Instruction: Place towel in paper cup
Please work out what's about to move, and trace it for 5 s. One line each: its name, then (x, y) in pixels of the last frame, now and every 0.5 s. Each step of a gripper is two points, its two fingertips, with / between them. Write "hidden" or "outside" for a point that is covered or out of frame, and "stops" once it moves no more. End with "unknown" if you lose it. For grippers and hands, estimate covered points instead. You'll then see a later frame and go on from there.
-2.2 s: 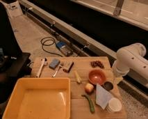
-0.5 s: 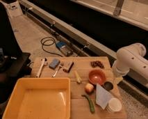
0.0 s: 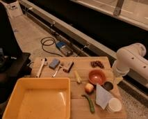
grey-blue towel: (103, 97) (103, 97) (103, 97) (103, 97) (103, 97) (103, 97) (103, 97) (102, 95) (103, 94) (113, 91) (123, 91)
robot's right gripper: (115, 84)/(111, 70) (112, 85)/(107, 72) (109, 90)/(101, 77) (111, 98)/(103, 83) (112, 106)/(103, 91) (111, 108)/(103, 94) (110, 107)/(102, 93) (106, 102)/(103, 96) (106, 96)/(105, 95) (113, 82)/(112, 81) (122, 79)/(122, 77)

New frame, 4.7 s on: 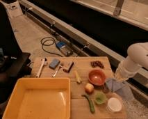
grey-blue towel: (119, 88) (126, 93) (130, 99) (129, 105) (125, 106) (126, 105) (116, 103) (114, 105) (114, 105) (113, 106) (111, 107)
robot's right gripper: (117, 80)/(116, 79) (125, 81)/(124, 80) (127, 90)/(126, 88) (124, 97)/(124, 96) (122, 100)/(122, 99) (125, 99)/(124, 98) (124, 108)/(123, 106) (122, 114)/(121, 112) (122, 113)/(121, 112) (121, 114)/(120, 112) (117, 117)/(115, 115)

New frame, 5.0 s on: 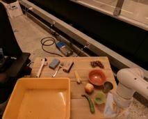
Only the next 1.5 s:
grey-blue towel: (111, 107) (109, 108) (108, 109) (110, 111)
robot's right gripper: (117, 117)/(115, 115) outside/(107, 112) outside/(103, 108) outside/(104, 102)

